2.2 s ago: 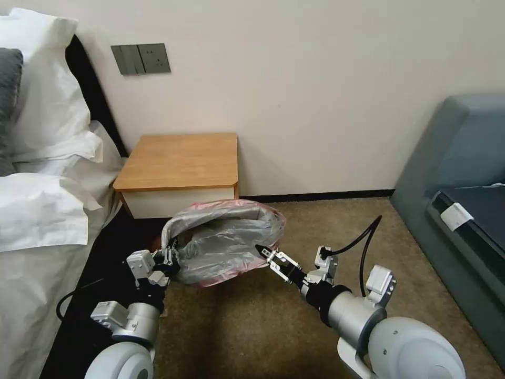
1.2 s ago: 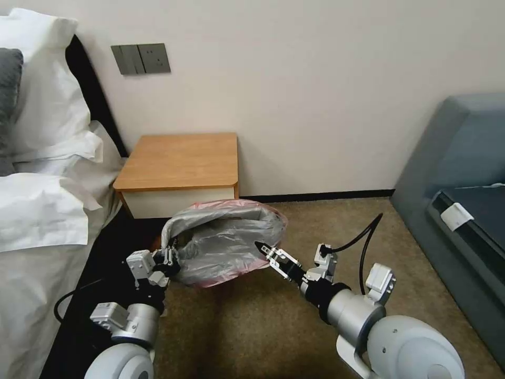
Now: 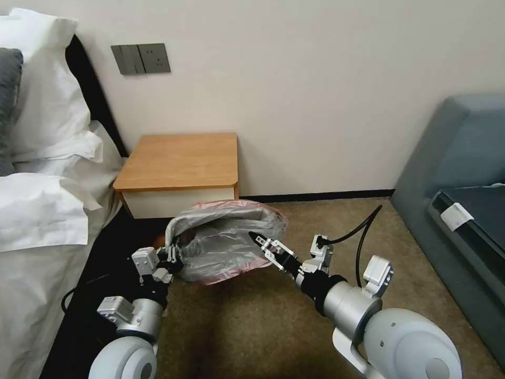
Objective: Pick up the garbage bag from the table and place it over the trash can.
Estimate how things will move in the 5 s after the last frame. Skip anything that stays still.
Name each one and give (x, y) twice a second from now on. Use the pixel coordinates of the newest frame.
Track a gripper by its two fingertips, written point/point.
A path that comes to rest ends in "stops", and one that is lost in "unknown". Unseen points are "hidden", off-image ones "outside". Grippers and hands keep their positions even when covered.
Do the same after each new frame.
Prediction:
robot's left gripper: (177, 227)/(179, 227) (177, 224)/(179, 224) (175, 221)/(177, 221) (179, 223)/(181, 223) (180, 223)/(182, 223) (181, 223)/(182, 223) (181, 224)/(182, 224) (175, 223)/(177, 222) (172, 224)/(173, 223) (172, 221)/(174, 220) (172, 219)/(173, 218)
robot's right gripper: (273, 256)/(251, 235) (274, 258)/(251, 238) (274, 260)/(251, 240) (274, 259)/(251, 240) (268, 252)/(249, 237) (259, 244)/(254, 240) (257, 243)/(256, 243) (257, 256)/(257, 256) (254, 264)/(254, 264) (251, 264)/(251, 264) (255, 268)/(255, 268)

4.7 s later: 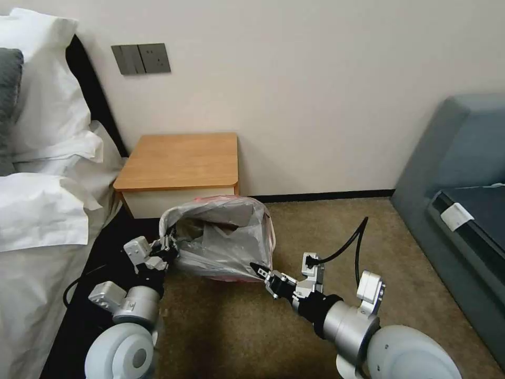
gray garbage bag with red drawstring: (220, 238) (220, 238) (221, 234) (220, 229) (221, 228) (220, 232) (222, 236) (228, 239) (234, 242) (238, 244) (240, 246)
small trash can: (215, 239) (215, 238) (214, 236) (214, 232) (215, 231) (216, 235) (219, 239) (225, 241) (232, 244) (236, 246) (238, 248)
robot's left gripper: (172, 221)/(173, 220) (171, 220)/(173, 219) (171, 220)/(172, 219) (171, 221)/(172, 220) (171, 221)/(173, 220) (171, 224)/(173, 224) (174, 229)/(175, 228) (182, 237)/(183, 236) (192, 241)/(193, 240) (197, 242)/(198, 241) (197, 243)/(198, 242)
robot's right gripper: (252, 267)/(252, 267) (258, 269)/(257, 269) (267, 261)/(267, 261) (280, 252)/(268, 249) (297, 248)/(268, 241) (304, 251)/(273, 243) (309, 246)/(279, 239) (324, 225)/(301, 215) (297, 212)/(287, 197) (289, 210)/(281, 195) (284, 201)/(280, 194)

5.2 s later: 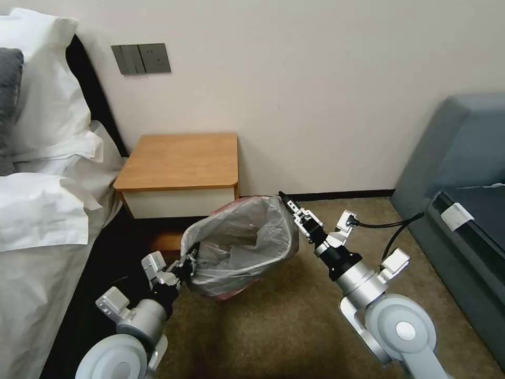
robot's left gripper: (198, 243)/(199, 243) (199, 242)/(200, 242) (202, 239)/(203, 238) (201, 238)/(202, 237) (192, 235)/(193, 234) (189, 232)/(190, 231) (188, 225)/(190, 225) (190, 226)/(192, 226) (193, 227)/(195, 227) stops
robot's right gripper: (283, 200)/(281, 196) (284, 199)/(284, 199) (291, 205)/(291, 205) (295, 212)/(291, 210) (313, 215)/(297, 207) (315, 188)/(287, 195) (247, 229)/(234, 251) (230, 238)/(230, 238) (211, 239)/(211, 239) (223, 237)/(223, 237) (231, 235)/(231, 235)

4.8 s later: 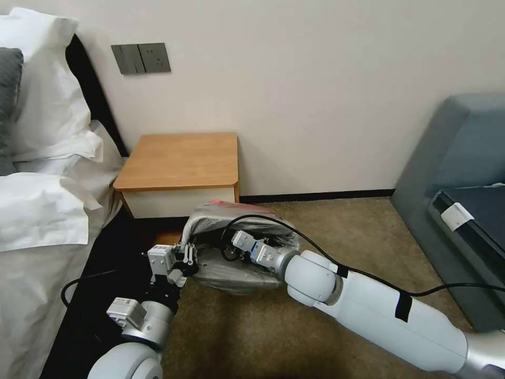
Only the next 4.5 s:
gray garbage bag with red drawstring: (239, 247) (237, 249) (226, 261) (230, 279) (244, 295) (244, 295) (244, 289) (243, 283) stops
small trash can: (238, 250) (236, 252) (226, 263) (230, 280) (243, 296) (244, 296) (244, 290) (243, 284) stops
robot's left gripper: (195, 225)/(197, 225) (191, 230)/(192, 230) (183, 248)/(185, 247) (188, 268)/(190, 267) (201, 281)/(203, 281) (203, 283)/(205, 282) (196, 283)/(214, 278) (176, 278)/(208, 269) (138, 243)/(174, 235) (92, 248)/(138, 246)
robot's right gripper: (232, 235)/(232, 235) (235, 236)/(235, 236) (252, 224)/(250, 226) (327, 197)/(303, 205) (347, 204)/(304, 215) (351, 203)/(308, 213) (356, 201)/(313, 211) (356, 202)/(312, 210) (359, 210)/(316, 217) (362, 238)/(321, 243)

